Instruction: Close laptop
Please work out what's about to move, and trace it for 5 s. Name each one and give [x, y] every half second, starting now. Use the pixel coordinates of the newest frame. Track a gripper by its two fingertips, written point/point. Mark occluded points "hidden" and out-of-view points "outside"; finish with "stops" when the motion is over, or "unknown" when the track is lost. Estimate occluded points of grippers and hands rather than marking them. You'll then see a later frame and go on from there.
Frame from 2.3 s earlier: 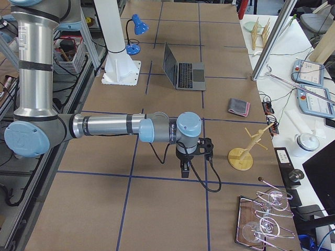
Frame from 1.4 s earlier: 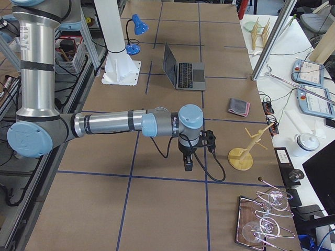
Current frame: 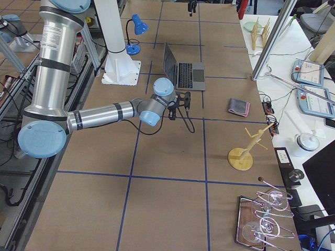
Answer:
robot's left gripper: [194, 13]/[191, 17] [180, 31]/[177, 32] [168, 41]/[166, 41] [163, 48]/[162, 47] [164, 48]/[164, 48] [164, 48]/[164, 48] [163, 47]/[163, 47] [163, 47]/[163, 47] [164, 46]/[164, 46] [169, 45]/[169, 45] [176, 47]/[176, 47]
robot's right gripper: [176, 103]/[175, 116] [164, 91]/[163, 102] [154, 85]/[154, 94] [153, 79]/[153, 82] [156, 76]/[156, 76] [157, 74]/[157, 74] [157, 73]/[157, 73] [160, 71]/[160, 71] [165, 70]/[165, 70] [169, 68]/[169, 68] [174, 69]/[174, 69]

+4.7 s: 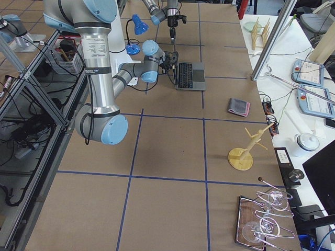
grey laptop: [185, 71] [186, 70] [188, 70] [189, 71] [190, 72] [190, 73] stops
robot's left gripper: [173, 46]/[173, 46] [179, 47]/[179, 47] [185, 49]/[185, 49] [189, 51]/[189, 51] [191, 54]/[191, 54] [195, 59]/[195, 59] [196, 62]/[196, 62] [196, 60]/[196, 61] [197, 44]/[197, 48] [201, 22]/[199, 28] [200, 3]/[198, 8]
robot's right gripper: [171, 68]/[171, 68] [177, 70]/[177, 70] [182, 71]/[182, 71] [189, 73]/[189, 73] [194, 77]/[194, 77] [197, 83]/[197, 83] [199, 85]/[199, 85] [201, 83]/[200, 89] [205, 90]/[203, 101] [207, 106]/[209, 118] [203, 130]/[207, 145]

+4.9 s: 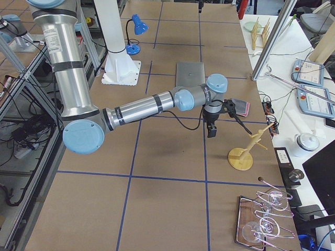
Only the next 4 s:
robot's left gripper: [202, 7]/[200, 12] outside/[191, 4] outside/[185, 0] stops
robot's right gripper: [205, 123]/[209, 137] [195, 141]/[199, 158] [192, 144]/[195, 161] [191, 146]/[194, 162] [191, 147]/[194, 164] [190, 150]/[193, 167] [188, 152]/[190, 170] stops

